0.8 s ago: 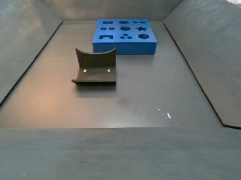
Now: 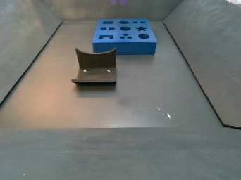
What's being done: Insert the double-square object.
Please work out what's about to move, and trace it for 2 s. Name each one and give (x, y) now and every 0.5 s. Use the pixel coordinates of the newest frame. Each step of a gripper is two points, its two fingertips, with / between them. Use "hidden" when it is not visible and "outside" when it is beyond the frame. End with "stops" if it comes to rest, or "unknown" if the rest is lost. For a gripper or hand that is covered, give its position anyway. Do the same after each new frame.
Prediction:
purple double-square peg: (118, 2) (113, 6) (108, 11) (108, 17) (108, 23)
robot gripper: outside outside (99, 8)/(116, 8) (99, 16)/(116, 16) (99, 23)/(116, 23)

